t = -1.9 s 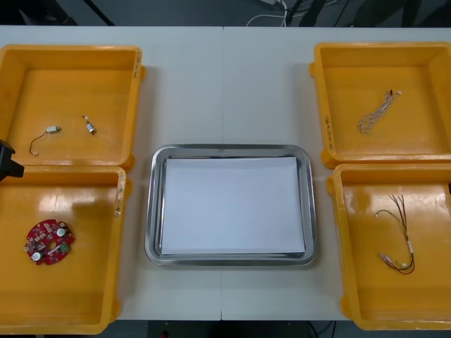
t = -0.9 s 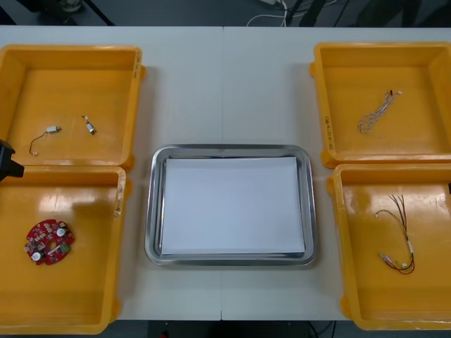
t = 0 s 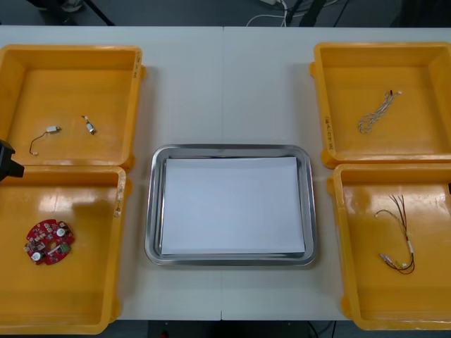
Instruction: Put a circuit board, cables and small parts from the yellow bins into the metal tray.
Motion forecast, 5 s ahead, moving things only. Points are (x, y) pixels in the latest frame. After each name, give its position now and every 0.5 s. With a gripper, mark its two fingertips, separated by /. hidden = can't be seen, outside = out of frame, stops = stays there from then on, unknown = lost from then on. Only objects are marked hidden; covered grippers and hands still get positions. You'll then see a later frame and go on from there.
robot's left gripper: (23, 173)/outside (23, 173)/outside (23, 173)/outside (23, 173)/outside (23, 185)/outside (25, 183)/outside (31, 176)/(3, 186) (39, 187)/(14, 203) (56, 205)/(35, 223) (69, 223)/(49, 240) (73, 235)/(53, 251)
robot's right gripper: (449, 190)/outside (449, 190)/outside (449, 190)/outside (449, 190)/outside (449, 190)/outside (447, 195)/outside (429, 217)/outside (408, 230)/(432, 233) (401, 239)/(425, 241) (400, 243)/(423, 245) (395, 245)/(417, 247)

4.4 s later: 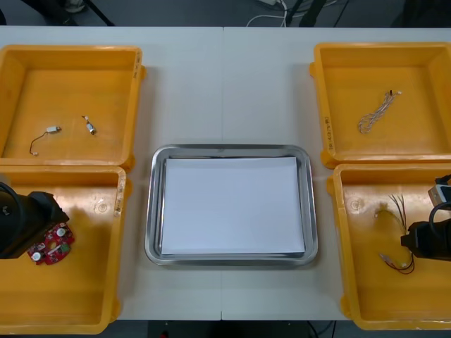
red round circuit board: (49, 242) (49, 242) (49, 242) (49, 242) (50, 240) (53, 236) (46, 236) (32, 234) hidden (85, 175) (122, 185)
multicolored wire harness: (400, 238) (401, 238) (402, 238) (403, 238) (413, 231) (439, 204) (447, 178) (447, 169) (434, 167) (409, 170) (382, 171)
robot's left gripper: (68, 219)/(48, 236) (73, 234)/(52, 250) (80, 237)/(59, 252) (80, 235)/(59, 250) (82, 238)/(62, 252) (76, 244)/(73, 245) (67, 247)/(65, 248) (46, 242)/(43, 243) (68, 209)/(65, 210) (102, 190)/(99, 190) (131, 199)/(128, 198)
robot's right gripper: (401, 242)/(424, 244) (395, 245)/(418, 247) (396, 245)/(419, 247) (407, 246)/(408, 246) (419, 240)/(420, 240) (450, 208)/outside outside outside (446, 171)/(447, 170) (415, 166)/(416, 166) (380, 166)/(381, 166)

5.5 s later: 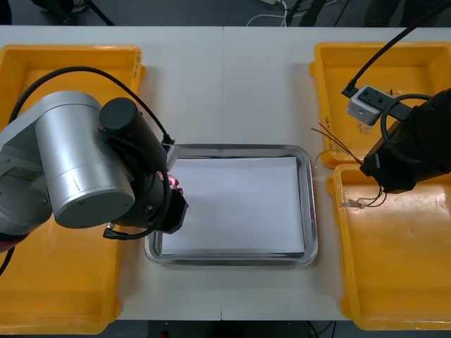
red round circuit board: (159, 195) (168, 204) (177, 212) (183, 219) (184, 223) (186, 227) stops
multicolored wire harness: (355, 171) (356, 169) (357, 167) (357, 165) (356, 165) (354, 165) (354, 165) (343, 176) (311, 194) (285, 213) (274, 219)
robot's left gripper: (165, 217)/(163, 216) (175, 233)/(173, 232) (185, 235)/(183, 234) (189, 239)/(187, 239) (192, 246)/(190, 245) (195, 247)/(183, 242) (202, 248)/(180, 241) (200, 230)/(177, 226) (178, 207)/(153, 205) (145, 175)/(119, 176) (110, 150)/(84, 150)
robot's right gripper: (362, 170)/(363, 170) (363, 169)/(363, 169) (365, 166)/(366, 166) (364, 163)/(365, 162) (363, 163)/(364, 162) (363, 163)/(363, 162) (363, 163)/(363, 162) (355, 170)/(355, 169) (304, 188)/(304, 187) (298, 211)/(298, 210) (292, 216)/(292, 215)

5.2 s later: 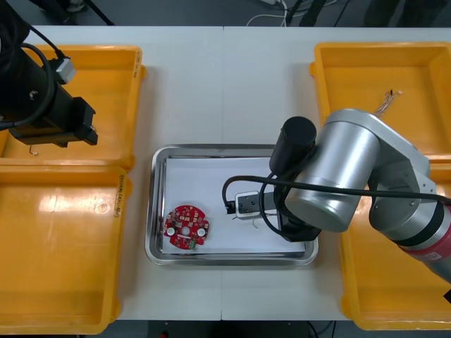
multicolored wire harness: (271, 219) (264, 227) (265, 224) (266, 221) stops
robot's left gripper: (95, 142)/(70, 144) (62, 138)/(37, 136) (53, 125)/(29, 126) (46, 120)/(22, 120) (55, 124)/(33, 125) (60, 126)/(38, 126) (61, 130)/(39, 130) (63, 130)/(42, 130) (56, 130)/(52, 130) (56, 130)/(51, 130) (52, 134)/(47, 133)
robot's right gripper: (285, 214)/(285, 214) (276, 225)/(276, 225) (270, 229)/(267, 211) (272, 233)/(268, 210) (286, 225)/(283, 200) (287, 191)/(293, 167) (318, 149)/(333, 130) (367, 105)/(389, 94) (403, 91)/(429, 88) (402, 95)/(428, 98) (387, 99)/(410, 108)

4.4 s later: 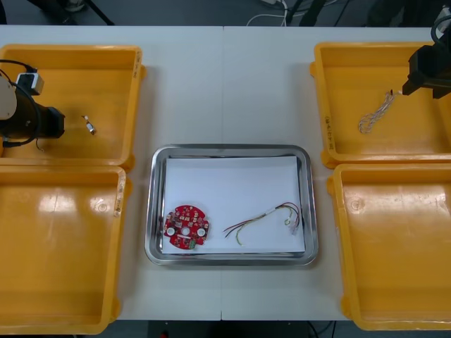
small silver motor with long lead: (46, 134) (44, 132) (41, 130) (49, 129) (109, 141) hidden (181, 178) (184, 181) (186, 184) (188, 186) (190, 188)
robot's left gripper: (56, 130)/(51, 130) (57, 136)/(52, 136) (52, 130)/(47, 129) (65, 130)/(59, 129) (121, 136)/(116, 135) (159, 162)/(154, 161) (183, 172)/(178, 172) (184, 175)/(180, 175) (191, 176)/(174, 177) (194, 175)/(173, 177) (190, 170)/(167, 174)
robot's right gripper: (404, 94)/(430, 97) (390, 101)/(415, 108) (387, 95)/(410, 105) (386, 91)/(408, 101) (382, 90)/(401, 101) (380, 98)/(398, 109) (375, 96)/(392, 108) (373, 102)/(390, 114) (368, 108)/(384, 121) stops

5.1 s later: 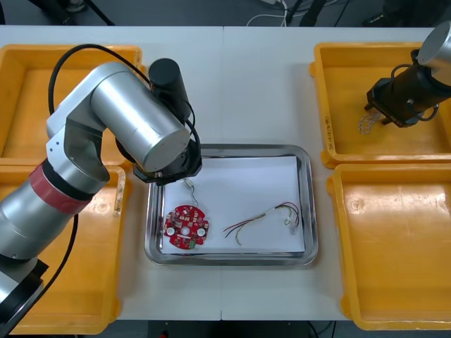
twisted white cable: (377, 115) (375, 120) (373, 125) (382, 120) (395, 105) (404, 87) (387, 76) (382, 74) (388, 68) (369, 75) (357, 84)
robot's left gripper: (188, 168)/(165, 172) (157, 151)/(132, 153) (127, 132)/(103, 135) (107, 127)/(84, 127) (101, 119)/(79, 118) (97, 120)/(76, 120) (99, 127)/(78, 127) (102, 126)/(82, 125) (102, 126)/(82, 126) (95, 126)/(91, 126) (89, 131)/(85, 131)
robot's right gripper: (366, 110)/(381, 122) (369, 112)/(378, 119) (373, 117)/(373, 118) (386, 112)/(387, 112) (402, 101)/(402, 101) (424, 69)/(425, 69) (403, 62)/(403, 62) (393, 55)/(394, 55) (398, 50)/(398, 50) (380, 61)/(380, 61) (365, 73)/(366, 72)

